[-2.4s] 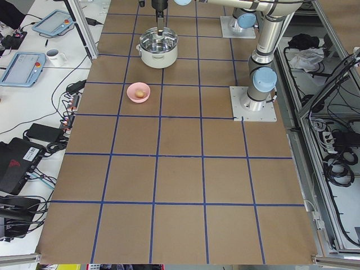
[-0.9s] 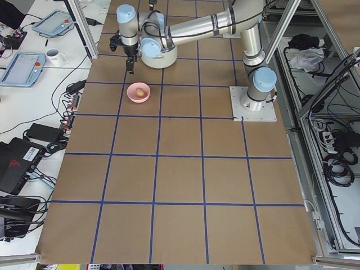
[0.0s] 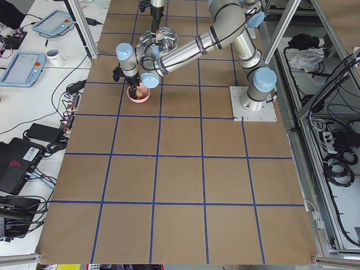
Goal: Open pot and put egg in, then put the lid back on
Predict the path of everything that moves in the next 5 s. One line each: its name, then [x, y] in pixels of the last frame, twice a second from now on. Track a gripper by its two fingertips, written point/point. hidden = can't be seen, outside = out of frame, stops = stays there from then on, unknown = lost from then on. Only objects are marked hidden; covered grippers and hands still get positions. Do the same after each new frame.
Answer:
brown egg: [139, 93] [142, 93] [142, 88] [141, 83] [140, 78] [147, 66] [153, 55] [159, 43] stops
robot's left gripper: [136, 98]/[139, 86] [140, 99]/[142, 88] [141, 98]/[143, 91] [140, 96]/[141, 90] [139, 82]/[140, 76] [148, 51]/[148, 45] [158, 43]/[157, 37] [161, 48]/[160, 43] [162, 51]/[161, 46] [161, 47]/[160, 38] [168, 33]/[166, 23]
robot's right gripper: [154, 37]/[157, 29] [156, 37]/[159, 30] [156, 35]/[158, 31] [154, 12]/[155, 8] outside outside outside outside outside stops

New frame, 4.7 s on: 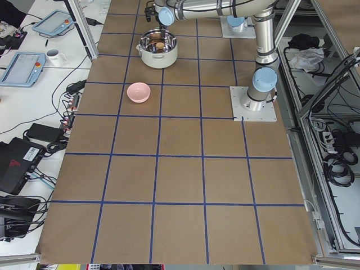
glass pot lid: hidden hidden hidden hidden [154, 31] [156, 34] [157, 36] [158, 38] stops
robot's left gripper: [163, 41]/[161, 31] [172, 30]/[169, 19] [175, 37]/[172, 26] [160, 47]/[161, 36] [156, 38]/[158, 28] stops
robot's right gripper: outside outside outside [151, 10]/[153, 7] [154, 28]/[156, 25] [155, 33]/[157, 29] stops

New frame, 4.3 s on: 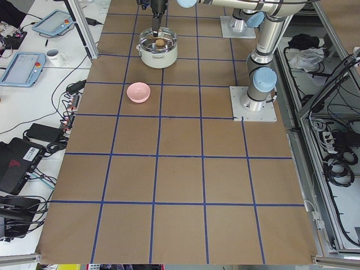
robot's right gripper: [157, 35]/[158, 31] [157, 35]/[158, 31] [155, 33]/[158, 26] [156, 9]/[158, 3] outside stops

